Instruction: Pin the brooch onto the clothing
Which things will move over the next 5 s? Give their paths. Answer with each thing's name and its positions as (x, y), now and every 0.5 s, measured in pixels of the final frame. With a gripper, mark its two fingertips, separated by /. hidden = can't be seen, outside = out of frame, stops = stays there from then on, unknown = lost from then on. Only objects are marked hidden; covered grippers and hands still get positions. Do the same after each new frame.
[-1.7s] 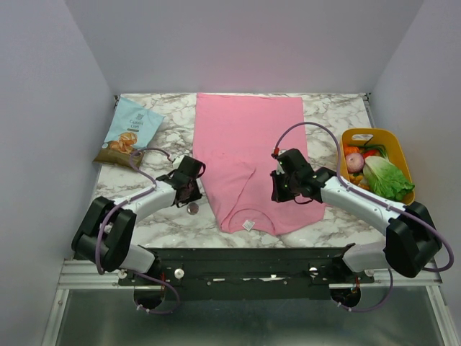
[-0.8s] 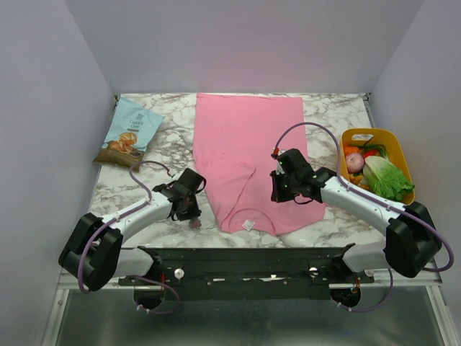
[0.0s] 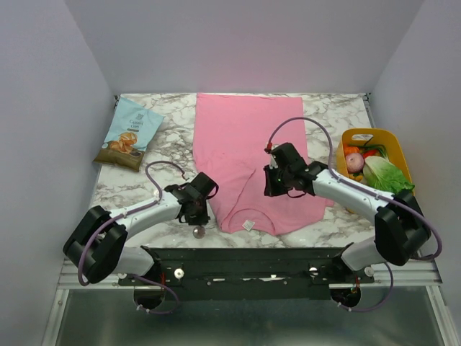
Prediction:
robot's left gripper: (202, 224)/(205, 223) (199, 229)/(205, 229) (221, 171)/(239, 173) (239, 166)/(255, 171) (242, 169)/(253, 173) (248, 171)/(248, 171) (241, 162)/(241, 162) (199, 170)/(199, 170) (171, 188)/(171, 188) (147, 202)/(169, 192) (164, 189)/(187, 184)
robot's right gripper: (265, 193)/(266, 193) (249, 184)/(259, 182) (269, 177)/(284, 176) (290, 181)/(310, 183) (293, 182)/(313, 185) (293, 182)/(313, 185) (293, 182)/(312, 185) (288, 183)/(306, 186) (284, 184)/(302, 185) stops

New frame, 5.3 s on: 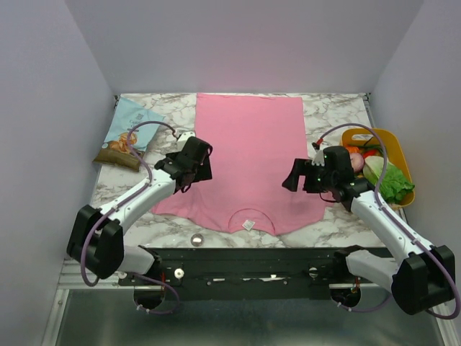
robot's left gripper: (182, 176)/(204, 173) (203, 173)/(224, 173) (207, 172)/(228, 173) (210, 172)/(230, 172) (210, 173)/(230, 174) (216, 172)/(236, 173) (249, 172)/(265, 176) (253, 177)/(269, 182) (185, 176)/(206, 173) (167, 195)/(188, 188) (172, 206)/(188, 198)
robot's right gripper: (284, 183)/(304, 184) (307, 177)/(315, 181) (318, 192)/(318, 192) (328, 202)/(328, 202) (329, 205)/(329, 205) (327, 201)/(327, 201) (333, 182)/(333, 182) (325, 179)/(325, 179) (250, 189)/(274, 185) (242, 190)/(265, 184) (235, 201)/(255, 190)

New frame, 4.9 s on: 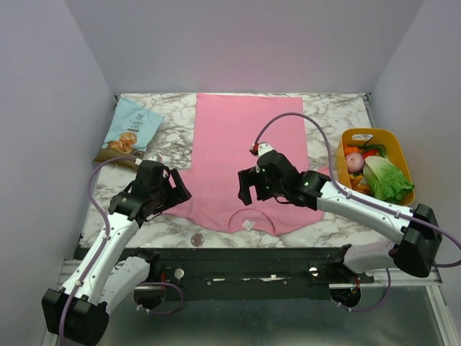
round silver brooch: (197, 239) (197, 239) (197, 239) (197, 239) (196, 240) (200, 234) (216, 200) hidden hidden (253, 168) (253, 168)
robot's left gripper: (170, 203)/(190, 195) (179, 225)/(190, 219) (182, 242)/(190, 237) (184, 242)/(191, 237) (188, 238)/(194, 234) (192, 236)/(197, 232) (186, 214)/(197, 207) (193, 192)/(209, 186) (192, 194)/(207, 188) (203, 186)/(211, 184) (212, 193)/(212, 193)
robot's right gripper: (240, 195)/(261, 186) (218, 225)/(234, 212) (204, 242)/(211, 236) (199, 244)/(207, 239) (198, 242)/(203, 240) (201, 241)/(201, 241) (215, 209)/(215, 209) (247, 163)/(247, 163) (246, 174)/(256, 167) (249, 160)/(265, 156) (262, 164)/(281, 164)

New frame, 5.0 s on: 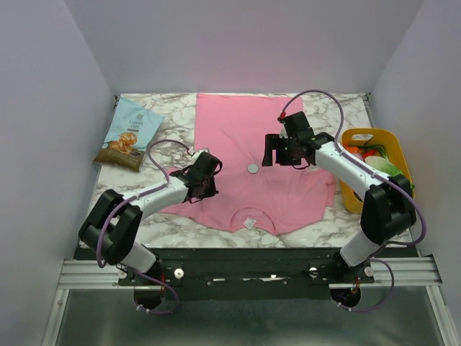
round silver brooch: (253, 168) (251, 169) (251, 169) (251, 169) (251, 169) (250, 169) (249, 169) (247, 169) (245, 168) (248, 155) (254, 153)
robot's left gripper: (213, 192)/(213, 192) (205, 204)/(205, 204) (204, 184)/(211, 182) (237, 155)/(248, 153) (243, 155)/(252, 153) (244, 160)/(252, 158) (242, 165)/(249, 163) (243, 166)/(248, 165) (239, 169)/(244, 168) (232, 148)/(240, 148) (223, 149)/(232, 155)
robot's right gripper: (262, 164)/(281, 164) (260, 162)/(278, 163) (255, 166)/(274, 167) (252, 164)/(262, 166) (251, 166)/(258, 168) (249, 168)/(256, 170) (250, 167)/(253, 168) (249, 166)/(251, 167) (247, 166)/(247, 166) (251, 151)/(251, 151) (256, 149)/(256, 149)

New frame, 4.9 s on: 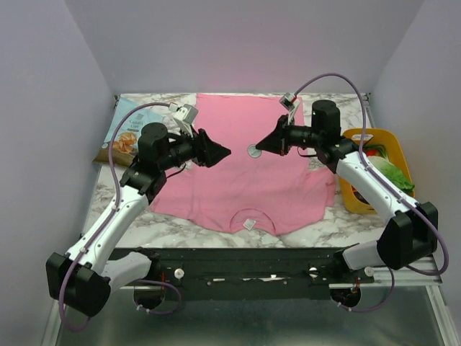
round silver brooch: (254, 151) (252, 163) (251, 171) (251, 172) (248, 164) (247, 158) (246, 156) (248, 161) (250, 171) stops
robot's left gripper: (222, 145)/(231, 150) (234, 163)/(240, 170) (247, 168)/(250, 172) (248, 170)/(248, 170) (244, 164)/(244, 164) (244, 155)/(244, 155) (243, 155)/(243, 155) (237, 149)/(246, 161) (238, 164)/(245, 175) (243, 169)/(246, 174) (247, 171)/(247, 171)
robot's right gripper: (256, 146)/(256, 146) (253, 160)/(253, 160) (252, 165)/(252, 165) (252, 167)/(252, 167) (259, 168)/(263, 153) (247, 162)/(249, 154) (248, 156)/(248, 156) (251, 160)/(251, 160) (253, 173)/(253, 173) stops

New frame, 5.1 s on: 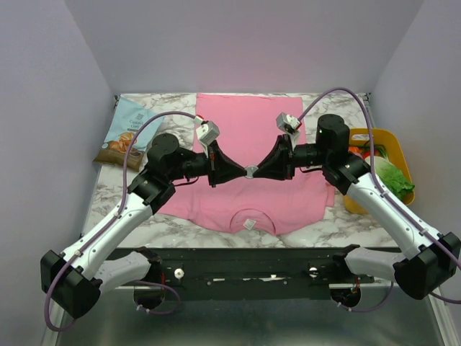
round silver brooch: (251, 172) (241, 161) (239, 157) (241, 158) (243, 160) (245, 161) (248, 161) (249, 161) (243, 157) (237, 154) (218, 143)
robot's left gripper: (248, 171)/(248, 171) (236, 162)/(236, 162) (234, 157)/(234, 157) (237, 159)/(237, 159) (239, 161)/(239, 161) (241, 159)/(241, 159) (245, 160)/(245, 160) (246, 162)/(246, 162) (246, 160)/(246, 160) (240, 162)/(240, 162) (215, 142)/(215, 142)
robot's right gripper: (253, 174)/(253, 171) (259, 165)/(266, 144) (249, 160)/(253, 145) (245, 163)/(245, 153) (243, 161)/(243, 157) (243, 158)/(243, 157) (243, 161)/(244, 152) (256, 177)/(259, 151) (249, 171)/(253, 152) (253, 166)/(255, 155) (252, 164)/(258, 148)

